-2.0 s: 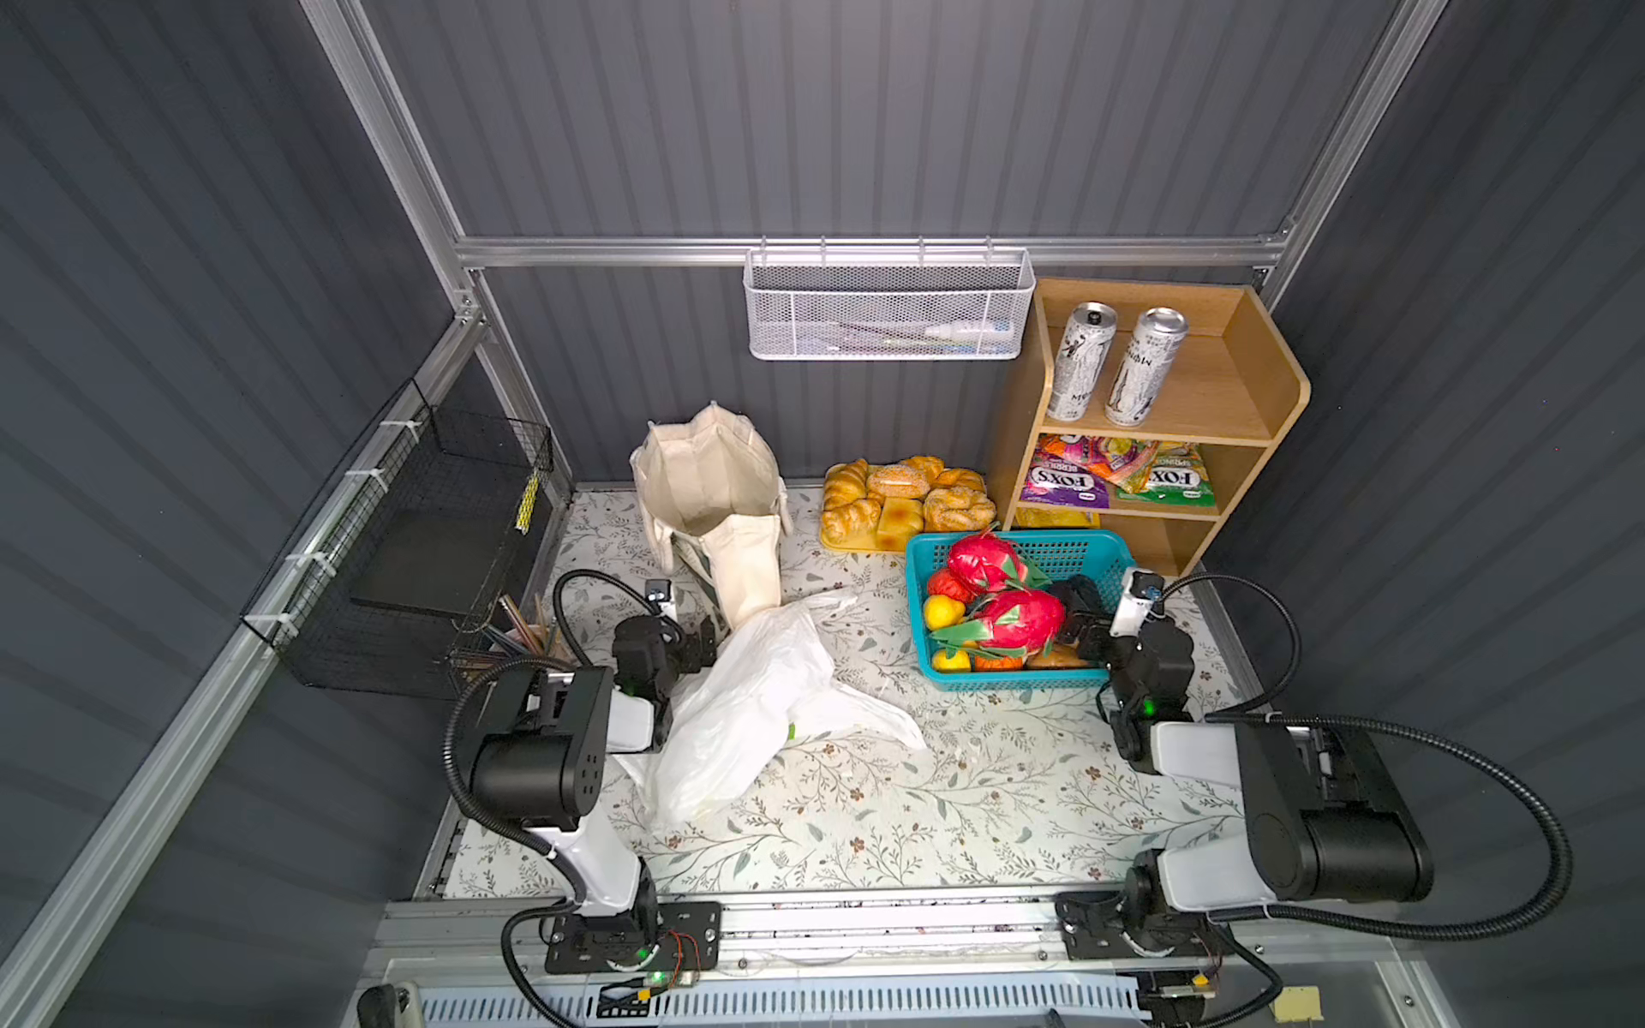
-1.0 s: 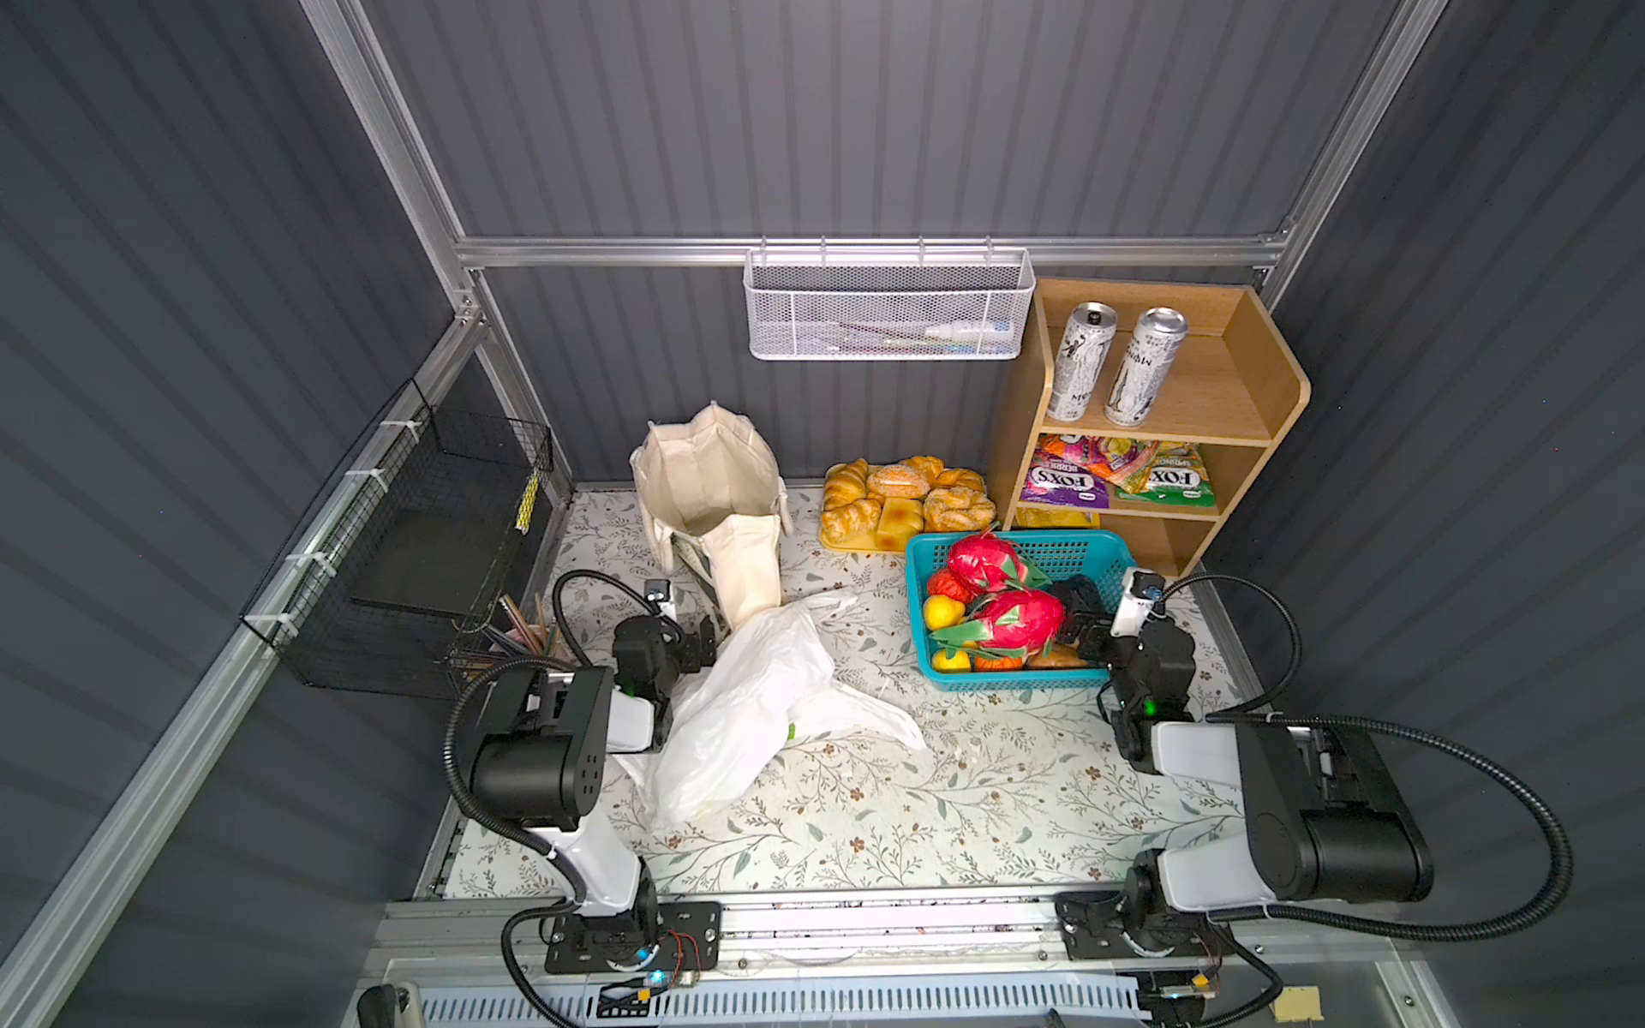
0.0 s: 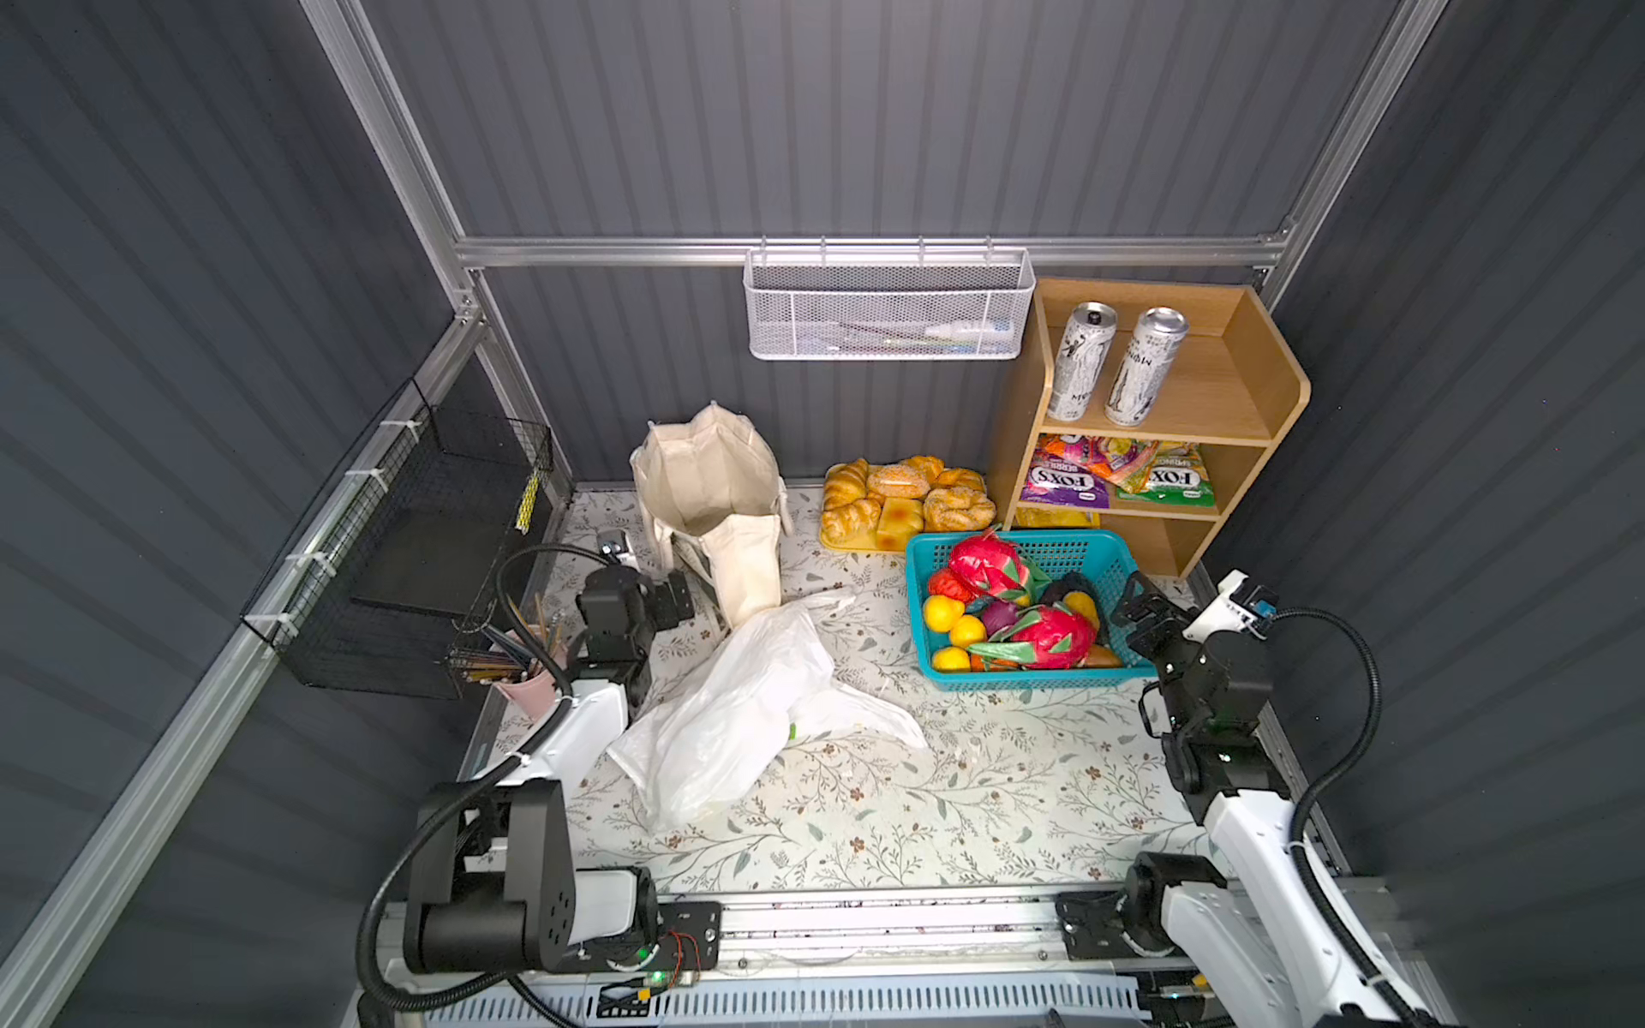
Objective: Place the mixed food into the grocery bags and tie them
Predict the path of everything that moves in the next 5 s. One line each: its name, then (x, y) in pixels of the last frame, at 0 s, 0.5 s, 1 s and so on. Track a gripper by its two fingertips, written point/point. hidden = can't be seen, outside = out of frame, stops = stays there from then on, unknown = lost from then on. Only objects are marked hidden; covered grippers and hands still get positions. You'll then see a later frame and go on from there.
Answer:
cream canvas tote bag: (715, 511) (715, 511) (715, 511) (717, 516) (744, 535) (763, 545) (763, 542) (763, 542) (779, 539) stops
white plastic bag: (753, 712) (753, 712) (753, 712) (753, 712) (760, 739) (763, 753) stops
robot's left gripper: (610, 587)/(674, 573) (618, 559)/(684, 539) (756, 456)/(821, 466) (771, 516)/(782, 519) (799, 529)/(802, 530) (784, 498)/(838, 515) (637, 496)/(701, 482) (653, 525)/(706, 511) (695, 510)/(697, 510) (703, 509)/(703, 509) (717, 507)/(718, 507)
robot's right gripper: (1134, 575)/(1188, 609) (1036, 563)/(1080, 574) (921, 578)/(971, 582) (933, 583)/(979, 585) (927, 569)/(970, 571) (910, 543)/(959, 547) (859, 463)/(910, 468) (803, 492)/(844, 493) (837, 506)/(840, 506) (835, 497)/(871, 499) (1121, 344)/(1182, 368)

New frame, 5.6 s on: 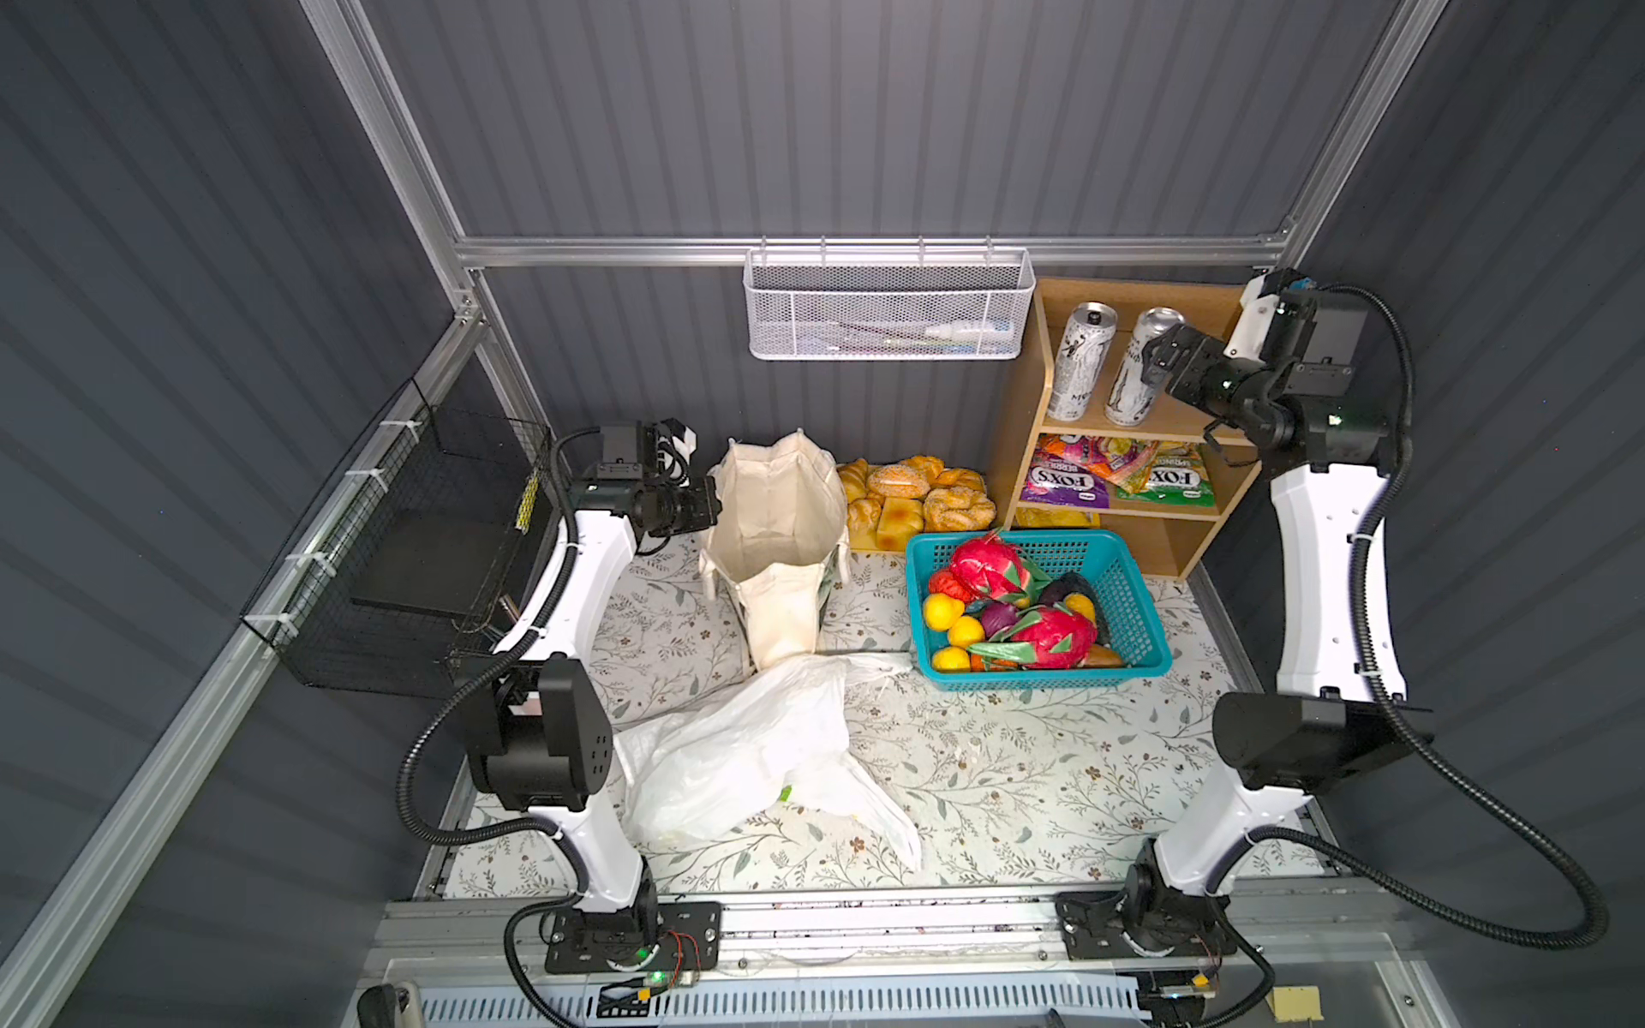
silver drink can: (1146, 365) (1146, 365) (1151, 363) (1161, 360) (1082, 389) (869, 469) (769, 522) hidden hidden hidden (784, 558)
robot's right gripper: (1145, 348)/(1208, 378) (1125, 346)/(1181, 373) (1128, 341)/(1168, 357) (1137, 343)/(1173, 358) (1065, 338)/(1104, 346) (786, 444)/(818, 437) (755, 543)/(781, 526) (749, 561)/(786, 535) (821, 475)/(868, 453) (1070, 525)/(1097, 554) (1123, 494)/(1131, 529)

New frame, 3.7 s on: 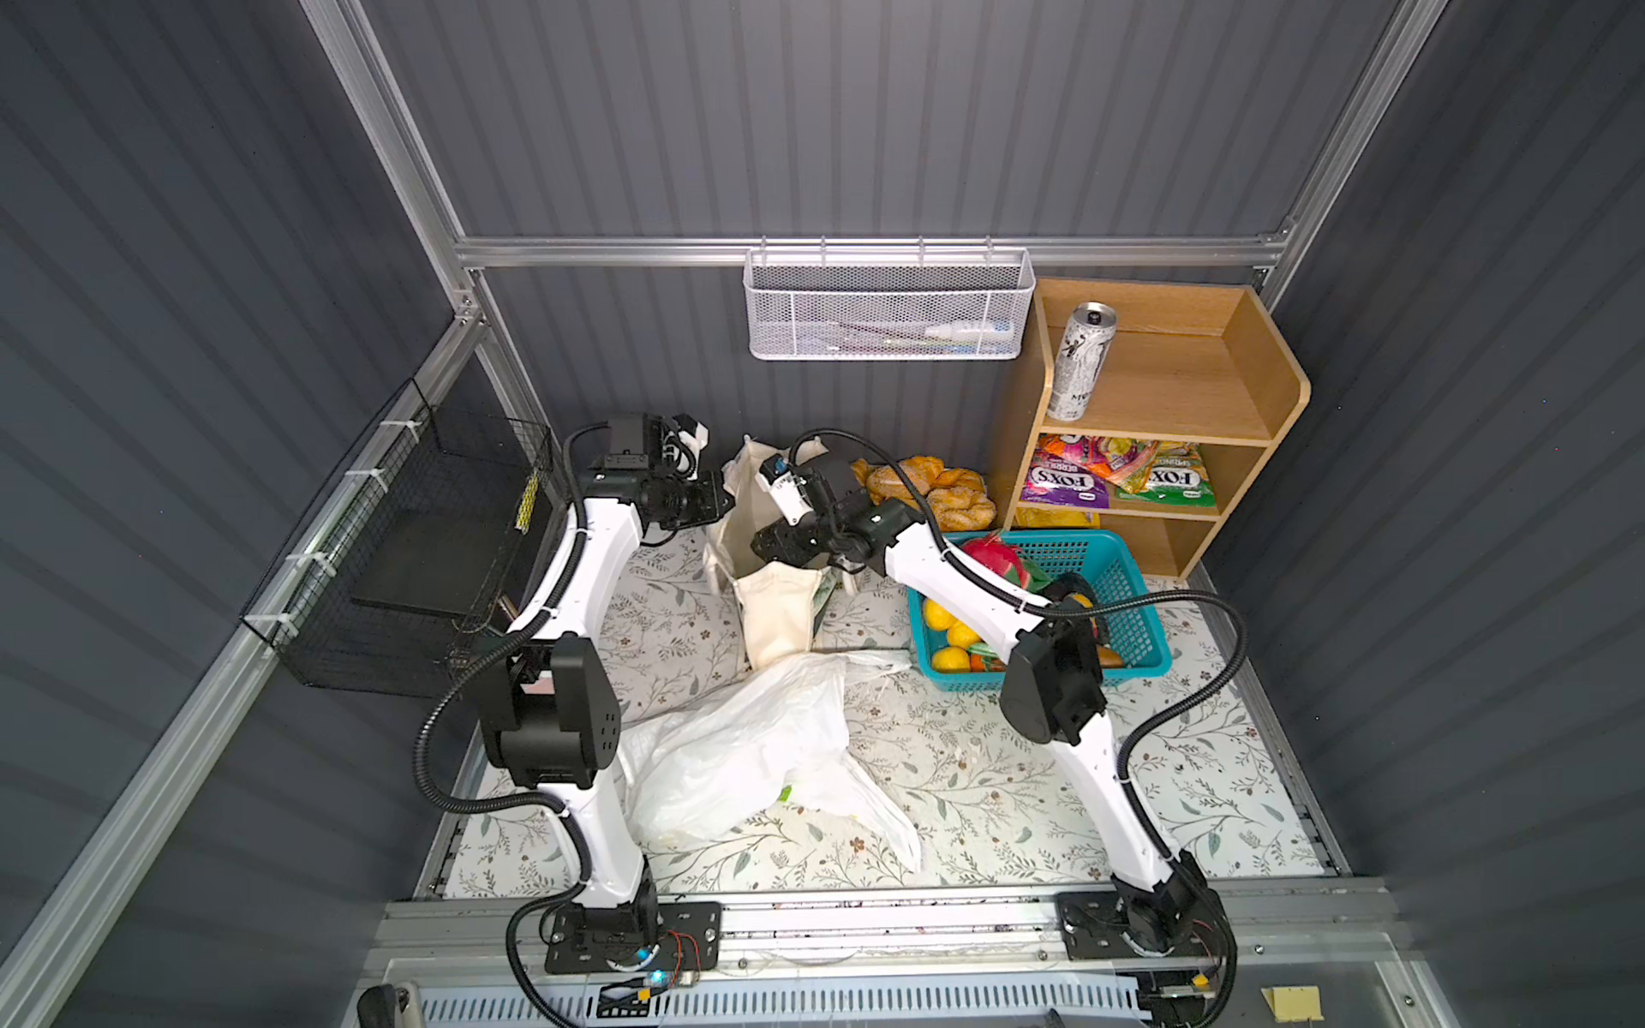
orange candy packet: (1100, 455) (1100, 455) (1100, 455) (1100, 455) (1099, 455) (1095, 457) (1094, 456) (1094, 453) (1113, 469) (1122, 487) (940, 462)
robot's right gripper: (750, 547)/(790, 521) (980, 462)/(1025, 465) (1101, 510)/(1117, 544) (1126, 477)/(1131, 509) (1121, 468)/(1122, 498) (1112, 459)/(1113, 485) (1112, 454)/(1113, 475) (1114, 460)/(1114, 462) (1135, 464)/(1135, 466) (1143, 480)/(1143, 481) (935, 449)/(936, 450)

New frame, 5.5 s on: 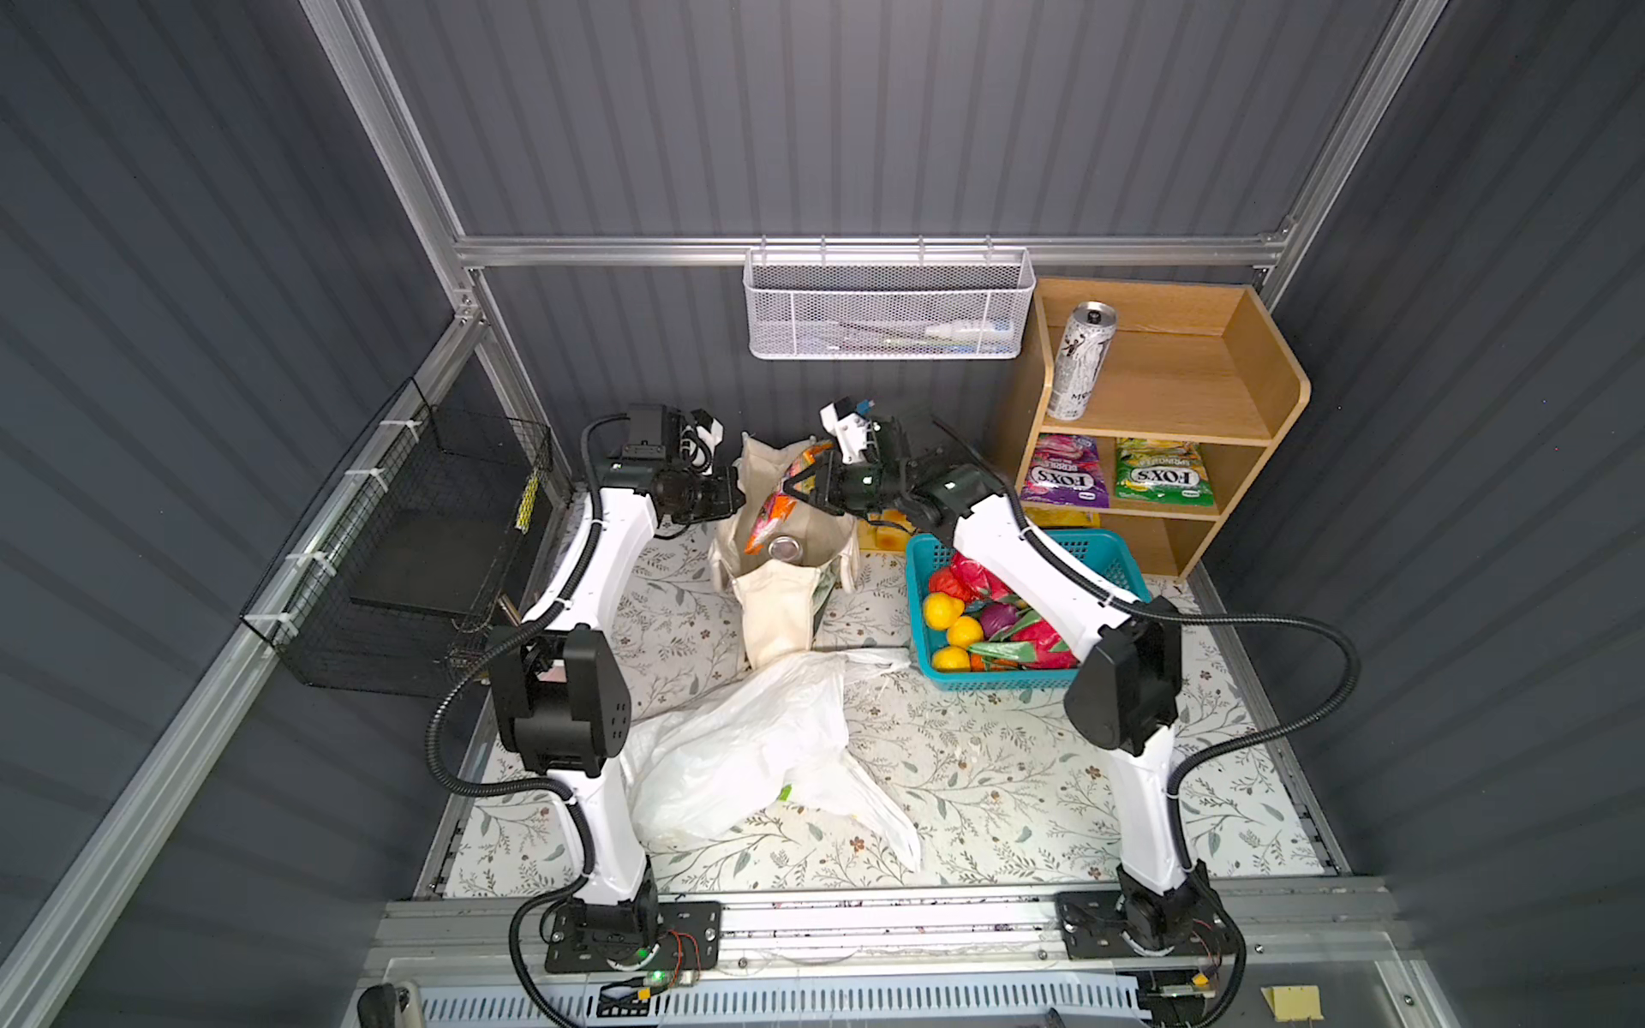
orange candy packet: (784, 501) (768, 528) (756, 547) stops
purple Fox's candy packet: (1064, 475) hidden hidden (1064, 475) (1064, 475) (1064, 475) (1064, 475) (1063, 470) (1062, 470) (1068, 486) (1053, 507)
robot's right gripper: (783, 489)/(784, 489) (774, 512)/(801, 521) (1025, 484)/(1045, 506) (1144, 493)/(1155, 532) (1139, 455)/(1146, 492) (1099, 457)/(1110, 493) (1092, 463)/(1110, 495) (1082, 457)/(1089, 477) (1066, 456)/(1068, 465) (1078, 467)/(1078, 472) (1093, 489)/(1094, 492)

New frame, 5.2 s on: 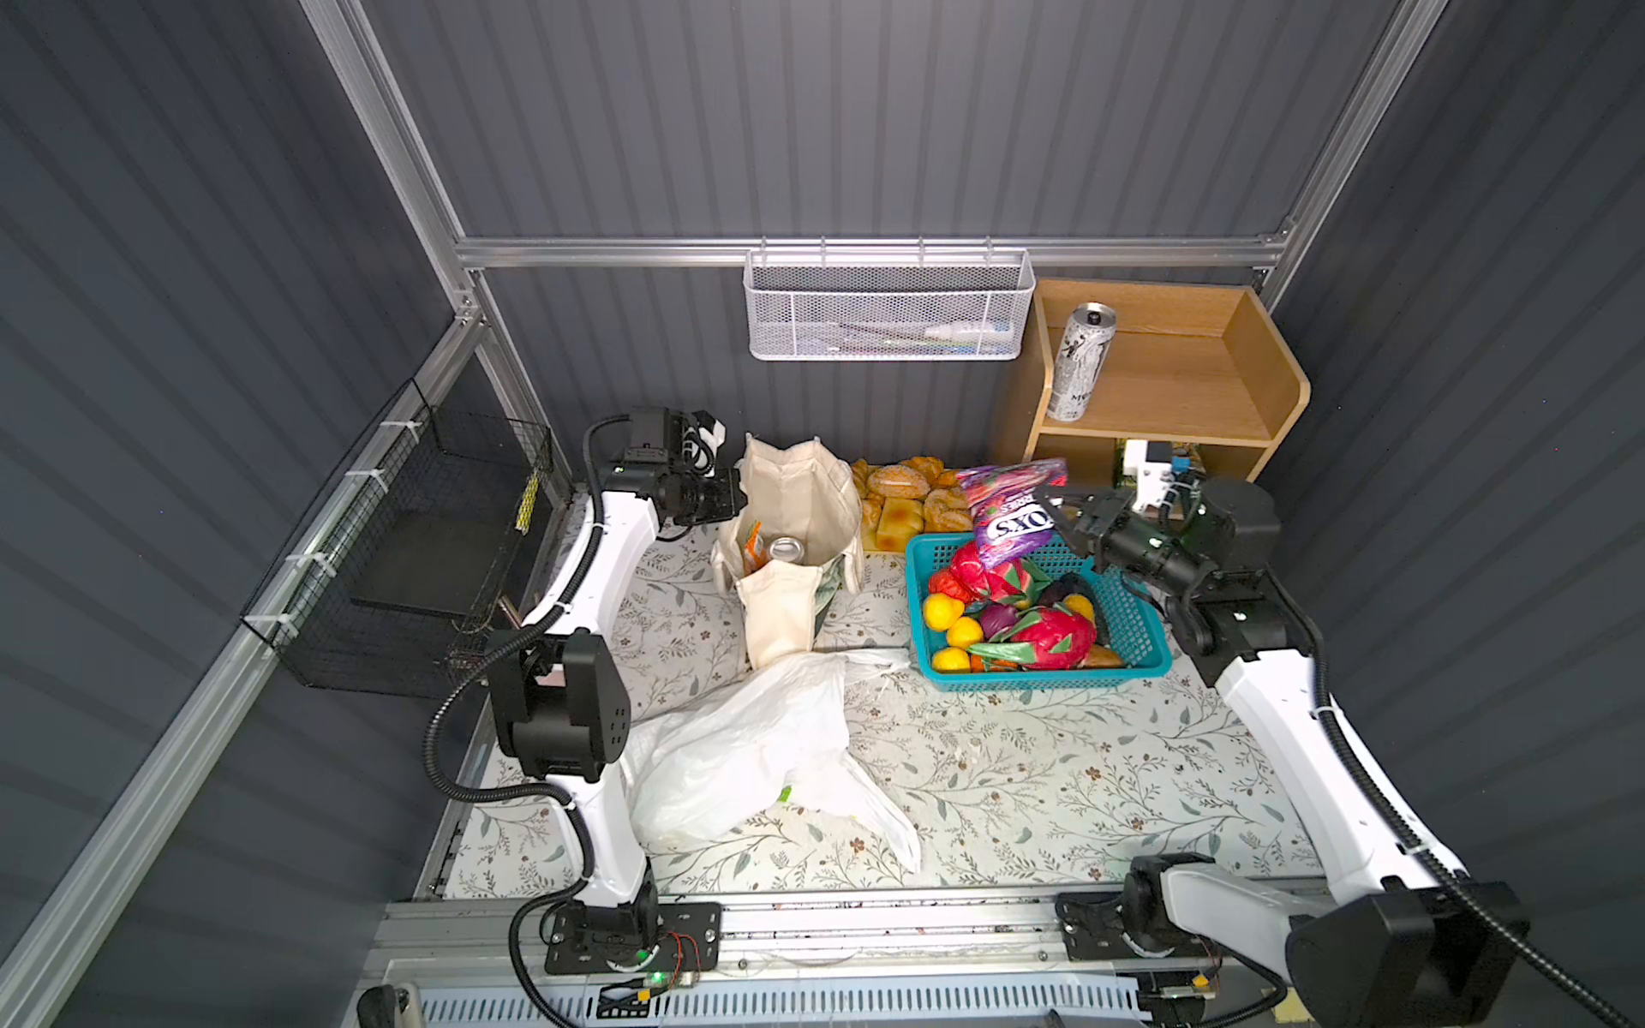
cream canvas tote bag: (789, 545) (789, 545) (790, 545) (791, 545) (790, 545) (754, 534) (733, 525) stops
silver drink can: (784, 558) (784, 558) hidden (784, 558) hidden (754, 544) (733, 530) stops
orange candy packet: (756, 547) (755, 547) (752, 548) (748, 549) (748, 544) (710, 531) (686, 519) stops
purple Fox's candy packet: (1013, 509) (847, 494) (803, 528) (813, 538) (816, 543) (790, 539) (766, 522) stops
robot's left gripper: (747, 501)/(748, 501) (748, 501)/(748, 501) (749, 501)/(750, 501) (736, 498)/(737, 498) (726, 493)/(727, 493) (675, 474)/(676, 474) (620, 470)/(661, 457) (659, 446)/(720, 433) (661, 471)/(724, 460) (659, 495)/(723, 484) (632, 491)/(696, 483)
robot's right gripper: (1035, 491)/(1036, 494) (856, 464)/(858, 467) (791, 492)/(812, 509) (835, 449)/(871, 459) (830, 514)/(847, 516) (823, 465)/(856, 472) (865, 554)/(900, 560) (824, 652)/(859, 657) (805, 667)/(837, 676) (807, 677)/(837, 688) (798, 675)/(818, 685)

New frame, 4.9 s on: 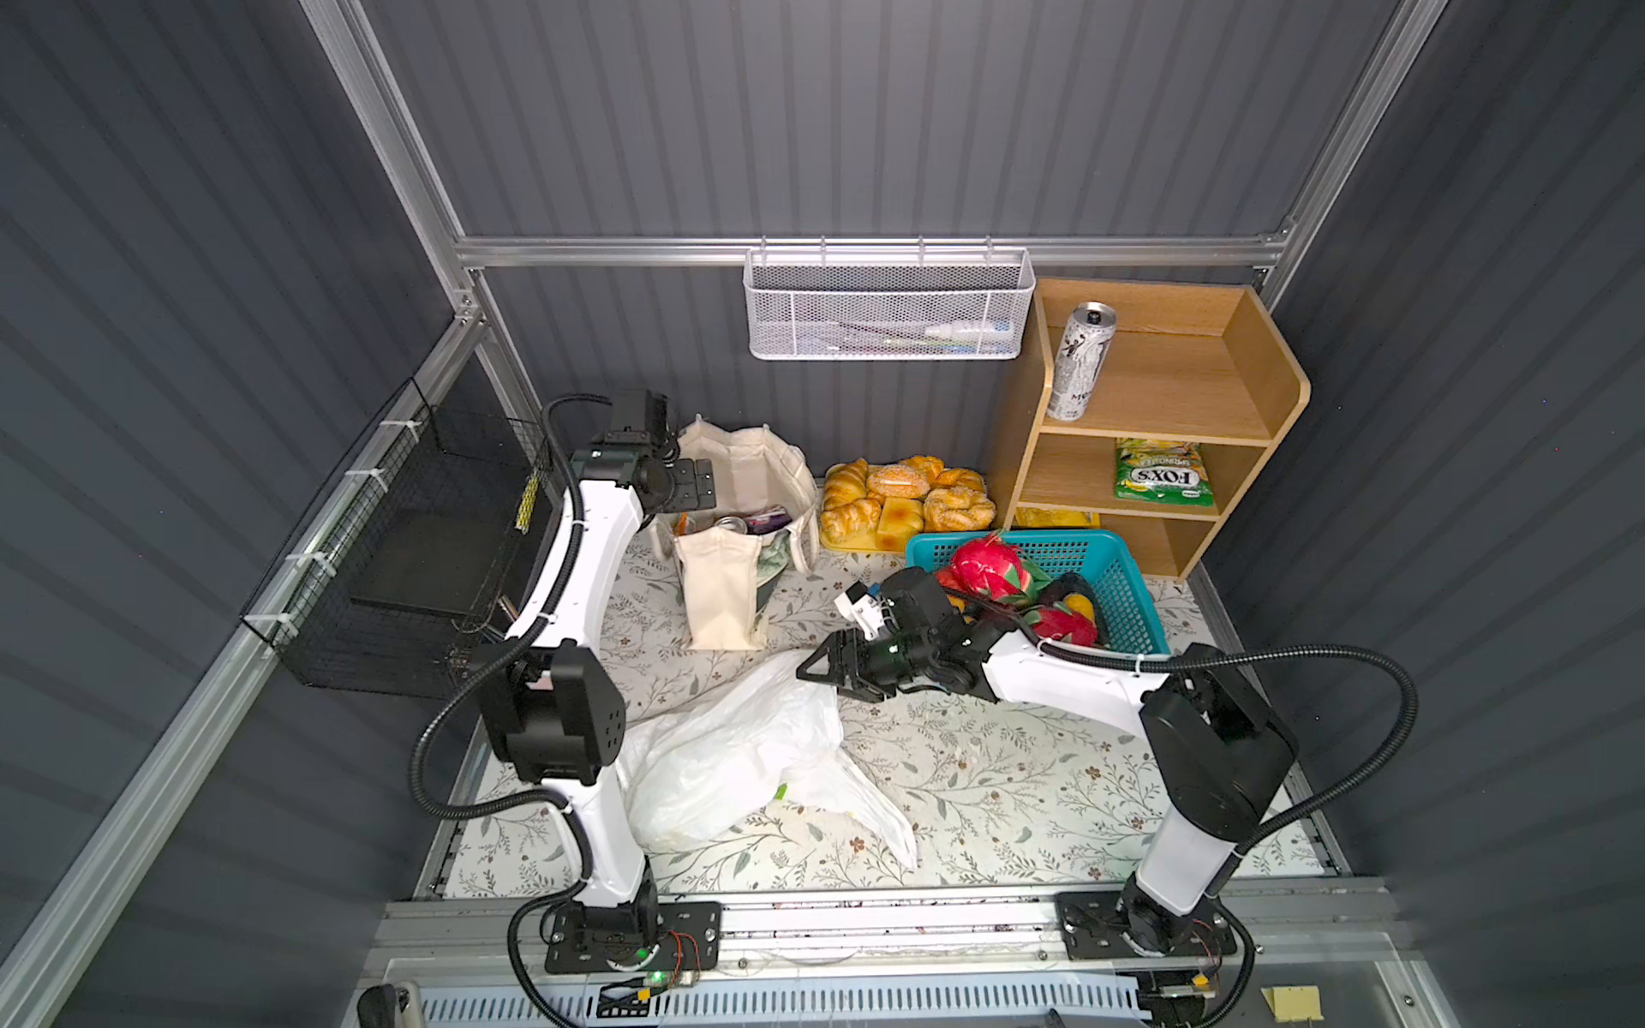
white plastic bag: (753, 753) (753, 739) (762, 708) (764, 689) (766, 674) (768, 671) (769, 671) (769, 669) (771, 672) stops
robot's left gripper: (636, 497)/(701, 490) (665, 457)/(666, 457) (653, 430)/(685, 420) (647, 402)/(691, 392) (702, 577)/(751, 577) (735, 612)/(789, 615) (785, 624)/(840, 633) (790, 607)/(843, 613) (813, 610)/(814, 610) (767, 607)/(810, 612) (767, 624)/(820, 634)
robot's right gripper: (797, 675)/(821, 687) (809, 664)/(811, 665) (818, 631)/(820, 632) (812, 606)/(813, 607) (791, 573)/(808, 587) (783, 563)/(806, 585) (782, 559)/(804, 582) (789, 553)/(812, 578) (788, 553)/(811, 579) (797, 539)/(818, 563) (820, 561)/(845, 582)

